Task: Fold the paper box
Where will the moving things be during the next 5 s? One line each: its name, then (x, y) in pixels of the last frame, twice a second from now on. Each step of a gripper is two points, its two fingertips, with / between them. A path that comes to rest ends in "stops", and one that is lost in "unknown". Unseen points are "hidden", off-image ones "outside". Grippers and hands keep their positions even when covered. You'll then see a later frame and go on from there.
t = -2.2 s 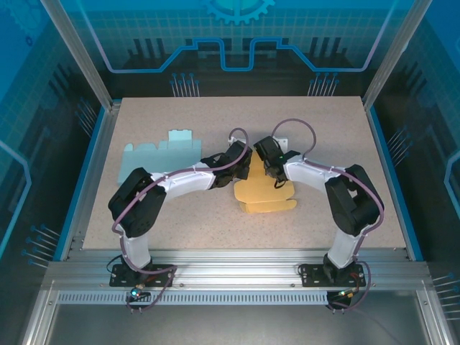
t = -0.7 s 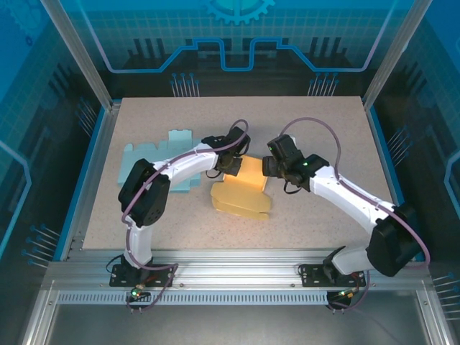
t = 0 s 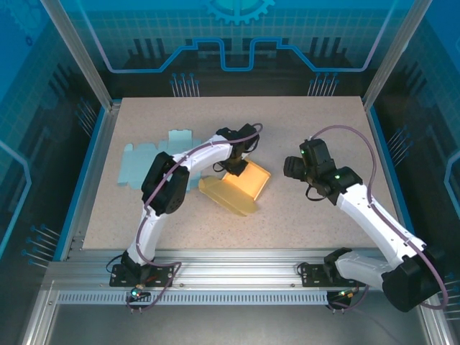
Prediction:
orange paper box: (236, 187) (240, 182) (244, 177) (246, 175) (246, 175) (246, 175) (248, 176) (250, 177) (253, 173) (256, 168) (258, 164)
robot's left gripper: (230, 169)/(231, 170) (231, 163)/(232, 164) (236, 149)/(243, 160) (232, 127)/(250, 144) (200, 152)/(228, 147) (217, 166)/(236, 160) (228, 158)/(234, 157) (233, 154)/(233, 154) (247, 147)/(247, 147) (258, 147)/(258, 147) (260, 143)/(260, 144)
robot's right gripper: (291, 164)/(312, 167) (294, 165)/(315, 169) (297, 163)/(318, 168) (293, 166)/(314, 170) (289, 163)/(315, 166) (292, 163)/(318, 166) (295, 162)/(322, 165) (295, 162)/(322, 165) (291, 164)/(317, 167) (290, 169)/(315, 173) (290, 170)/(315, 173)

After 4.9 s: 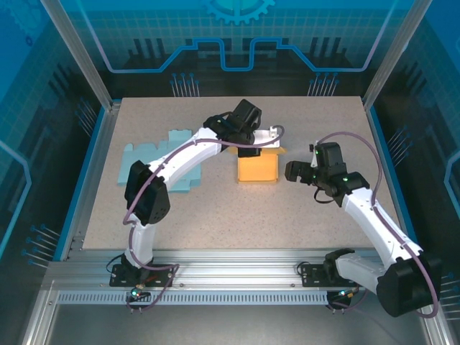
orange paper box: (258, 164) (259, 163) (261, 163) (261, 162) (261, 162) (261, 162) (261, 162) (262, 161) (263, 159) (265, 158) (257, 162)
robot's left gripper: (259, 146)/(259, 146) (260, 137)/(260, 146) (213, 118)/(228, 134) (208, 136)/(225, 143) (224, 147)/(236, 154) (232, 144)/(243, 152) (240, 149)/(243, 151) (242, 150)/(242, 151) (243, 149)/(243, 150) (245, 151)/(246, 151) (238, 155)/(238, 155)
robot's right gripper: (291, 169)/(316, 172) (288, 167)/(313, 168) (293, 163)/(313, 162) (286, 158)/(303, 156) (283, 155)/(299, 153) (282, 157)/(295, 154) (283, 156)/(289, 155) (287, 154)/(296, 153) (286, 153)/(290, 152) (281, 152)/(286, 151) (289, 150)/(299, 148)

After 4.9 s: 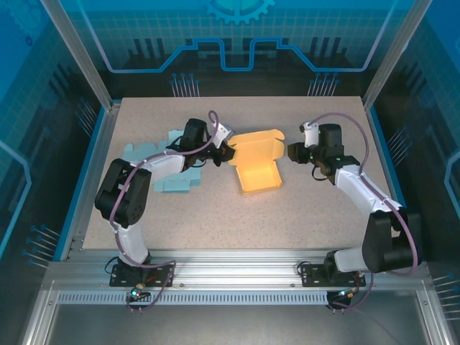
orange paper box: (257, 160) (257, 170) (257, 170) (253, 168) (250, 165) (249, 161) (251, 156) (254, 152) (258, 149) (259, 147) (251, 145)
robot's left gripper: (236, 152)/(237, 152) (238, 159)/(238, 159) (237, 159)/(237, 159) (233, 153)/(236, 156) (227, 155)/(227, 155) (232, 150)/(232, 150) (231, 145)/(231, 145) (230, 146)/(230, 147) (233, 147)/(233, 147) (236, 149)/(236, 149) (228, 143)/(228, 143)
robot's right gripper: (290, 148)/(299, 146) (280, 162)/(294, 158) (274, 163)/(285, 160) (274, 160)/(275, 159) (270, 156)/(271, 156) (270, 152)/(275, 150) (270, 152)/(278, 151) (269, 148)/(279, 146) (271, 147)/(271, 147) (269, 147)/(274, 146) (275, 139)/(284, 136)

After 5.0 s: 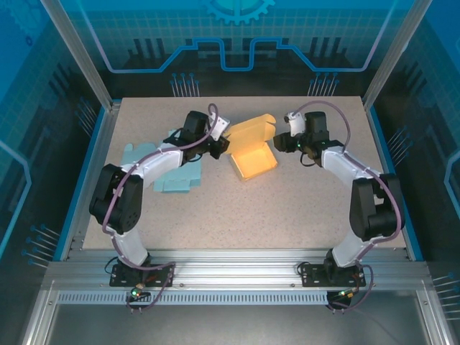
orange paper box: (251, 145) (253, 152) (255, 153) (252, 150) (249, 150) (250, 154) stops
robot's left gripper: (228, 143)/(228, 144) (230, 148)/(231, 148) (230, 148)/(230, 148) (229, 143)/(230, 143) (229, 141)/(230, 141) (230, 149)/(230, 149) (230, 153)/(231, 153) (232, 148)/(232, 148) (234, 151)/(234, 151) (234, 151)/(234, 151) (233, 146)/(234, 146)
robot's right gripper: (275, 139)/(285, 136) (269, 136)/(280, 132) (272, 143)/(279, 141) (272, 143)/(272, 143) (269, 142)/(269, 142) (268, 148)/(269, 147) (269, 154)/(269, 154) (269, 147)/(270, 147) stops

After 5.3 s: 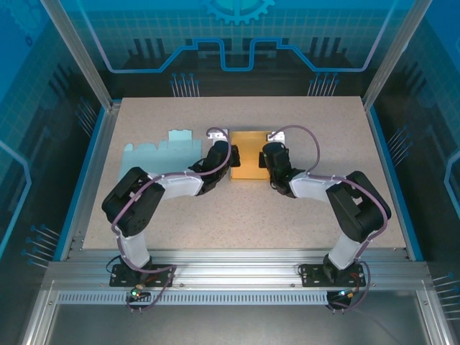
orange paper box: (251, 155) (251, 156) (252, 159) (251, 165) (254, 175) (257, 183) (260, 189) stops
robot's left gripper: (234, 147)/(234, 147) (234, 149)/(234, 149) (234, 156)/(234, 156) (234, 164)/(235, 164) (237, 172)/(237, 172) (240, 179)/(240, 179) (244, 184)/(244, 184) (242, 179)/(242, 179) (242, 177)/(242, 177) (237, 179)/(245, 184) (227, 186)/(244, 196)
robot's right gripper: (269, 148)/(269, 148) (269, 148)/(269, 148) (270, 152)/(270, 152) (271, 159)/(272, 159) (269, 168)/(274, 167) (263, 174)/(280, 171) (267, 181)/(292, 176) (270, 188)/(295, 182) (263, 191)/(288, 182) (265, 175)/(292, 172) (273, 186)/(298, 186)

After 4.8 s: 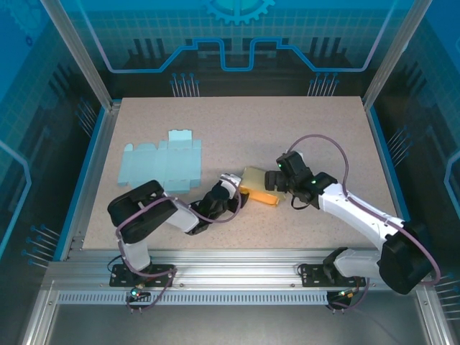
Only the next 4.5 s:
orange paper box: (261, 186) (257, 188) (254, 188) (254, 187) (253, 183) (252, 177) (253, 173) (255, 172) (264, 169) (267, 167)
robot's left gripper: (232, 183)/(245, 191) (217, 187)/(238, 196) (218, 162)/(237, 166) (225, 173)/(237, 174) (231, 173)/(234, 173) (231, 172)/(233, 172) (231, 172)/(233, 171) (225, 162)/(233, 163) (241, 174)/(249, 194) (247, 162)/(254, 178)
robot's right gripper: (272, 178)/(298, 179) (269, 190)/(294, 191) (266, 189)/(291, 190) (270, 186)/(291, 194) (266, 189)/(283, 199) (262, 182)/(274, 194) (256, 173)/(262, 179) (261, 170)/(265, 176) (270, 167)/(273, 174) (272, 166)/(275, 173)

